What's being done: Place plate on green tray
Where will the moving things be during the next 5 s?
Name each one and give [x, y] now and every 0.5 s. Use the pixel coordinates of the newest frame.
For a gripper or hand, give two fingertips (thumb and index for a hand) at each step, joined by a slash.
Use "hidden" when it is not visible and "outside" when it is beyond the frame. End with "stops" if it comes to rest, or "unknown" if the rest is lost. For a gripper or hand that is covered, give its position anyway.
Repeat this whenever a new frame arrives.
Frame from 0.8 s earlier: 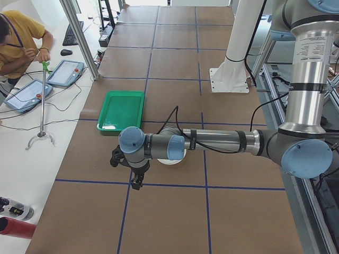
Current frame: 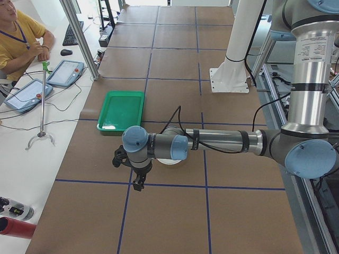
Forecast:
white plate with yellow utensil: [171, 151] [171, 151] [171, 151] [171, 151] [171, 151] [171, 151] [170, 151] [166, 143] [157, 119] [138, 114] [122, 111]
robot gripper: [137, 191]/[140, 187] [143, 185]/[146, 181] [150, 179]/[152, 175] [156, 175]/[158, 170] [159, 175]/[161, 170] [163, 175]/[165, 170] [163, 172]/[164, 168] [161, 161]/[162, 159] [156, 136]/[157, 134] [140, 128]/[141, 126] [128, 123]/[129, 122]
human hand (person's right) on the left: [40, 45]/[43, 49] [42, 35]/[48, 36] [45, 24]/[53, 22] [43, 17]/[51, 12] [24, 21]/[26, 18] [6, 25]/[1, 23] stops

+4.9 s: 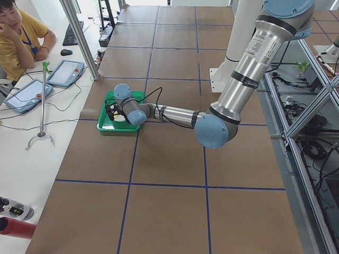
robot gripper: [128, 123]/[129, 122] [127, 123]/[128, 122] [126, 124]/[127, 122] [125, 126]/[126, 124] [128, 140]/[129, 136] [124, 164]/[126, 160] [124, 179]/[126, 175] [126, 191]/[128, 187] [127, 191]/[130, 187] [128, 187]/[131, 183] [129, 185]/[131, 181]
human hand (person's right) on the left: [5, 25]/[1, 23] [5, 27]/[1, 24] [4, 28]/[1, 25] [8, 33]/[7, 31] [30, 50]/[33, 52] [32, 55]/[35, 58] [33, 57]/[36, 60] [33, 57]/[36, 59] [36, 58]/[39, 60] [40, 60]/[44, 61] [42, 60]/[46, 61]
human hand (person's left) on the right: [36, 55]/[35, 60] [34, 53]/[35, 58] [33, 50]/[34, 56] [31, 49]/[33, 54] outside outside outside outside outside outside [33, 47]/[34, 53]

